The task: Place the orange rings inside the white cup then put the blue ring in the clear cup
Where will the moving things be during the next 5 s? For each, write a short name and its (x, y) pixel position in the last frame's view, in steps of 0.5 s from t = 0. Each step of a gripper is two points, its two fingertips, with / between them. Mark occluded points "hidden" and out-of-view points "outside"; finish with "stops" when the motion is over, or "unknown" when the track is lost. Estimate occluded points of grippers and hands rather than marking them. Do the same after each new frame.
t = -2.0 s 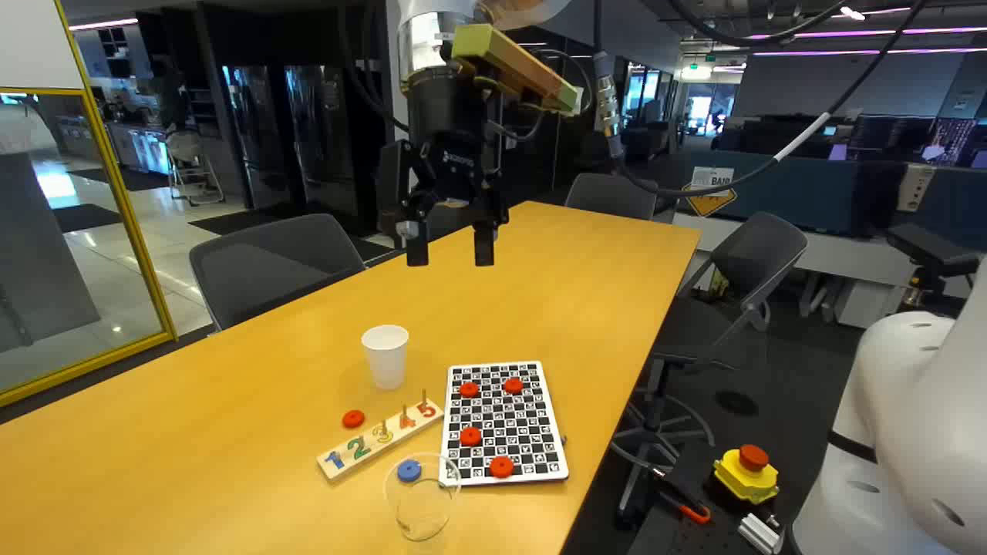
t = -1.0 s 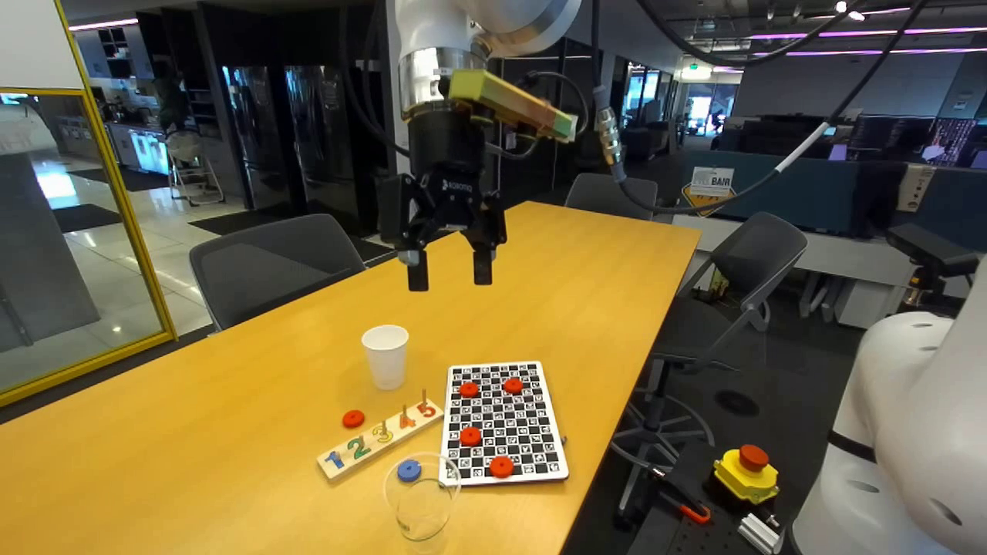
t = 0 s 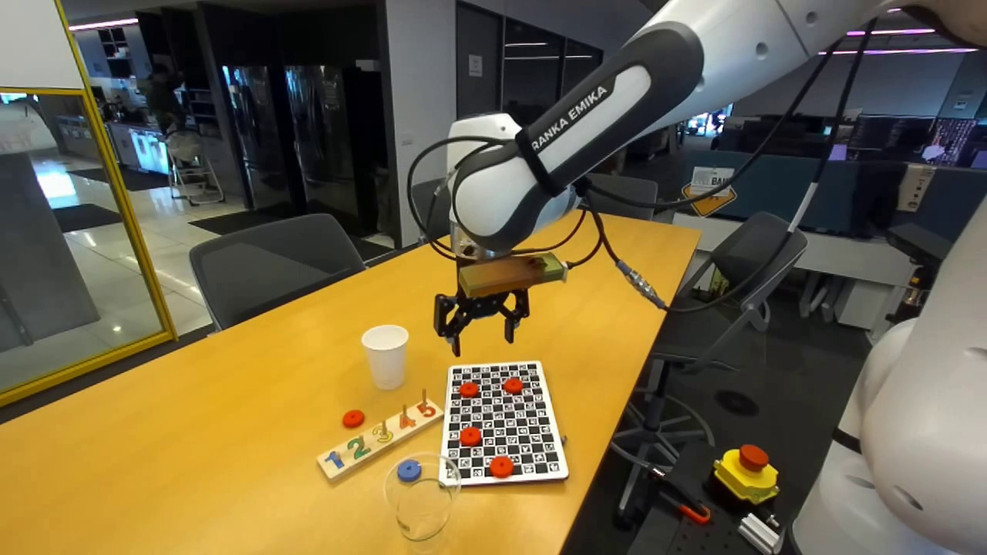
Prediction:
orange ring: (512, 385) (512, 385) (512, 385) (512, 385) (512, 385) (512, 385) (512, 385) (509, 384) (493, 364) (437, 333) (401, 324)
gripper: (507, 340)/(458, 353) (530, 355)/(486, 366) (532, 368)/(490, 378) (530, 375)/(488, 383) (532, 376)/(491, 382) (534, 377)/(492, 383) (528, 384)/(499, 388) (521, 384)/(502, 387) (504, 362)/(485, 364) (449, 326)/(429, 328) (404, 321)/(383, 323)

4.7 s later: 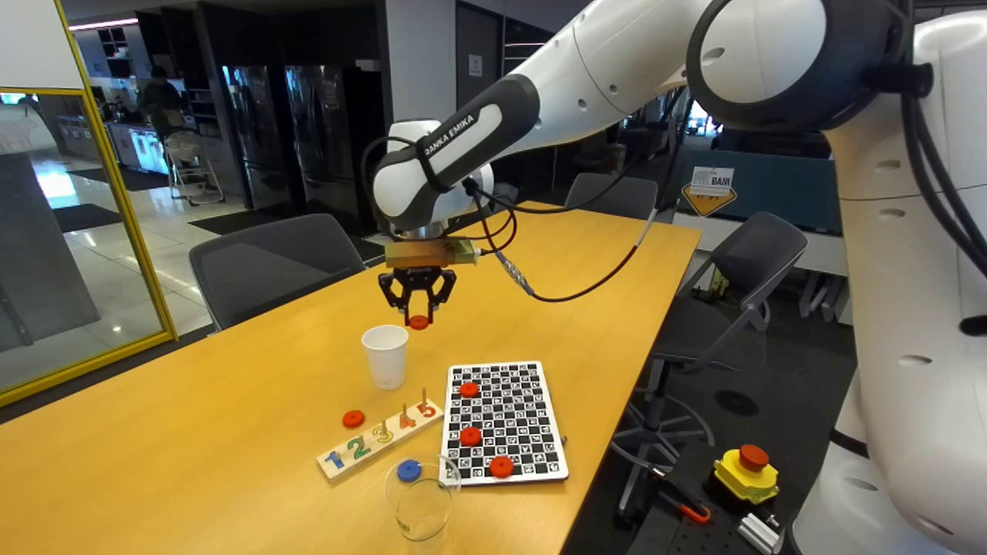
orange ring: (418, 322) (392, 325) hidden hidden hidden hidden hidden hidden hidden hidden hidden
gripper: (430, 321)/(410, 323) (398, 322)/(377, 325) (395, 326)/(375, 329) (403, 320)/(363, 326) (379, 314)/(330, 322) (348, 357)/(290, 370) (359, 388)/(304, 403) (371, 401)/(320, 415) (377, 401)/(328, 414) stops

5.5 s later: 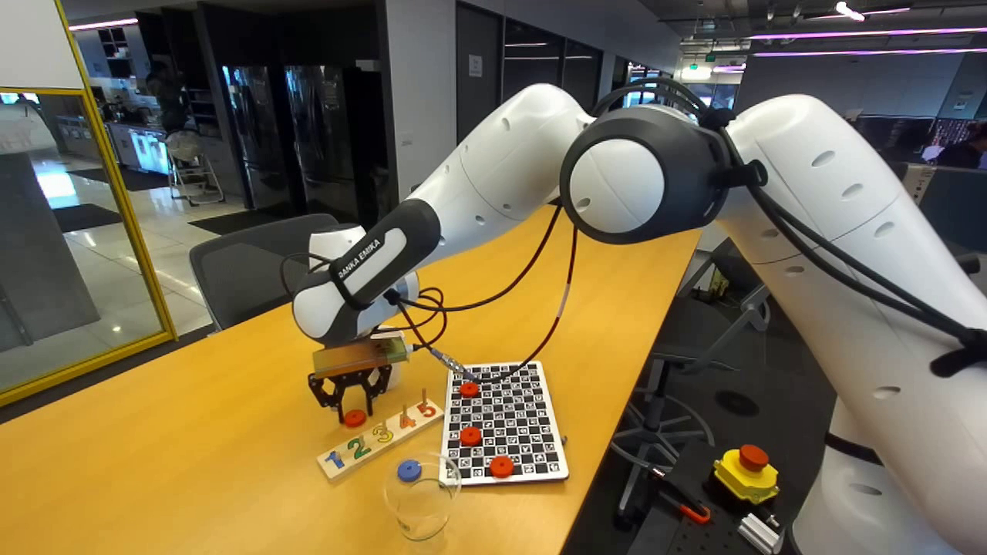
orange ring: (355, 418) (346, 400) (325, 351) (347, 313) (368, 318) (378, 327) hidden hidden hidden hidden hidden
gripper: (370, 411)/(343, 419) (359, 407)/(338, 413) (337, 347)/(314, 350) (360, 305)/(338, 307) (382, 316)/(362, 318) (390, 325)/(370, 328) (401, 325)/(364, 329) (423, 312)/(377, 317) (478, 340)/(432, 343) (503, 368)/(458, 373) (497, 388)/(453, 391)

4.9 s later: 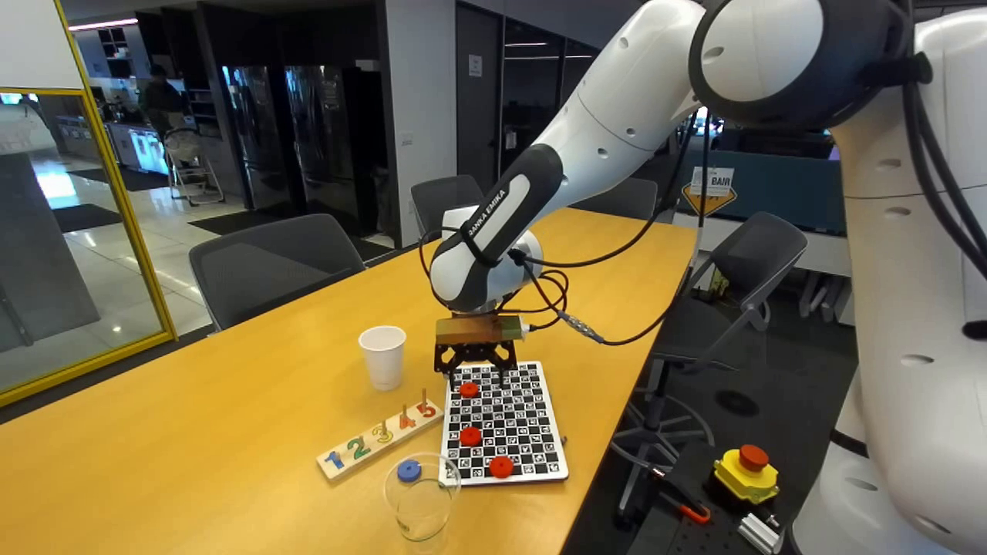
orange ring: (469, 390) (469, 390) (469, 390) (465, 389) (456, 370) (429, 330) (401, 329) (386, 333) hidden hidden hidden
gripper: (500, 385)/(456, 388) (492, 390)/(449, 392) (489, 389)/(449, 391) (476, 387)/(456, 388) (468, 370)/(449, 371) (440, 326)/(420, 326) (410, 327)/(389, 327) (396, 332)/(376, 333) (402, 326)/(363, 329) (426, 322)/(380, 326) (472, 358)/(425, 365)

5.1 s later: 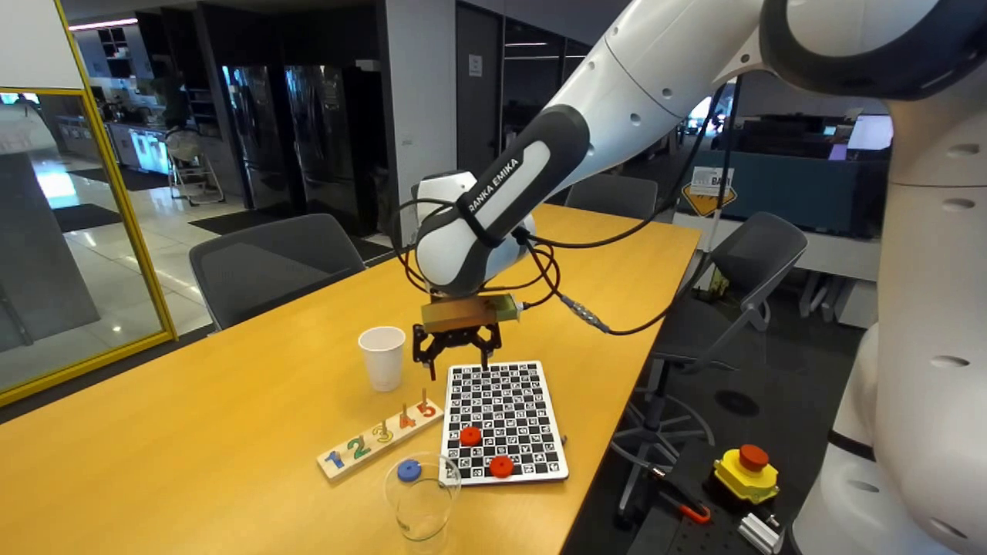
orange ring: (470, 436) (470, 436) (470, 436) (470, 436) (470, 436) (470, 436) (470, 435) (470, 434) (465, 412) (444, 370) (416, 331)
gripper: (483, 368)/(436, 377) (502, 395)/(458, 411) (502, 411)/(458, 429) (502, 420)/(457, 439) (500, 423)/(457, 442) (495, 426)/(452, 446) (492, 425)/(449, 444) (482, 429)/(459, 439) (477, 418)/(458, 425) (455, 354)/(436, 359) (422, 327)/(402, 331)

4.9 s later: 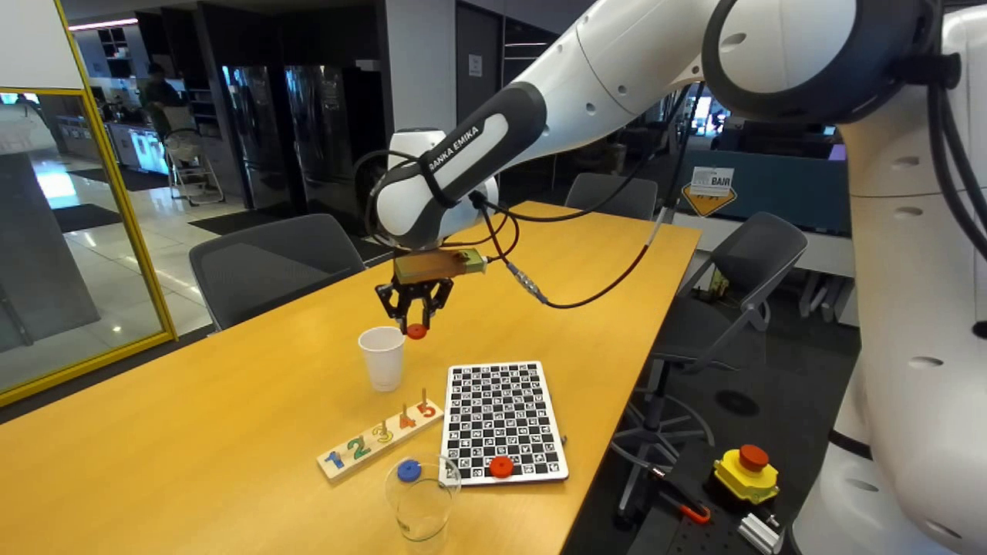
gripper: (426, 327)/(406, 332) (402, 328)/(383, 332) (400, 326)/(372, 333) (413, 322)/(370, 333) (434, 350)/(389, 365) (437, 402)/(391, 424) (441, 427)/(396, 453) (436, 443)/(392, 473) (435, 454)/(390, 486) stops

